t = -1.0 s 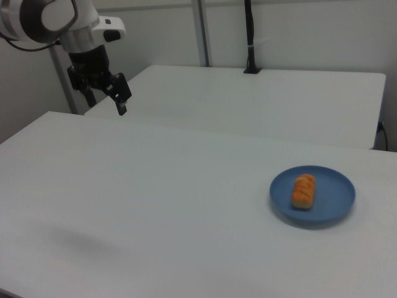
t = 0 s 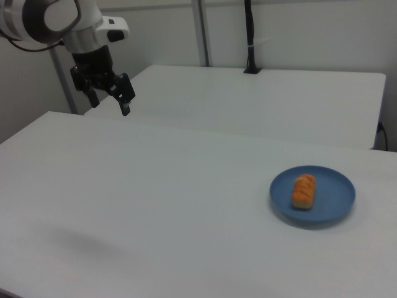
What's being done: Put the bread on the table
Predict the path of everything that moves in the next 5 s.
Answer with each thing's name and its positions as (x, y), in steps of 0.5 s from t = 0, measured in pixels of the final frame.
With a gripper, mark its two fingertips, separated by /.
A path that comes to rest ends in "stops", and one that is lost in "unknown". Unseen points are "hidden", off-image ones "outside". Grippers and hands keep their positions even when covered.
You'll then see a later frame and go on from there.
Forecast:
golden bread loaf: (304, 191) (304, 191) (304, 191) (304, 191) (304, 191) (304, 191) (304, 191) (306, 192) (295, 183) (271, 163) (247, 144)
gripper: (126, 113)/(98, 106) (134, 116)/(103, 111) (163, 126)/(130, 122) (226, 120)/(192, 118) (281, 151)/(248, 149) (307, 179)/(275, 176) (312, 186)/(283, 184) (320, 193)/(292, 192) (314, 195)/(301, 194) (317, 171)/(304, 170) (263, 148)/(249, 147)

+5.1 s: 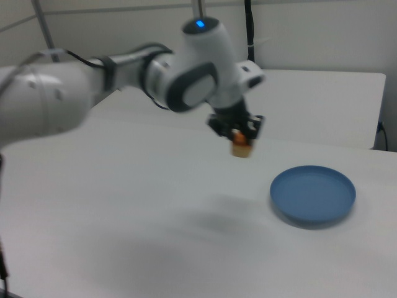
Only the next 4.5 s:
golden bread loaf: (243, 142) (154, 149) (76, 161) (32, 188) (20, 200) (24, 206) (27, 210) stops
gripper: (250, 146)/(236, 145) (156, 147)/(142, 145) (79, 165)/(66, 163) (25, 194)/(12, 194) (29, 199)/(17, 199) (31, 207)/(21, 206) (31, 208)/(12, 206) (29, 191)/(10, 187) (47, 147)/(30, 141) (88, 118)/(68, 108)

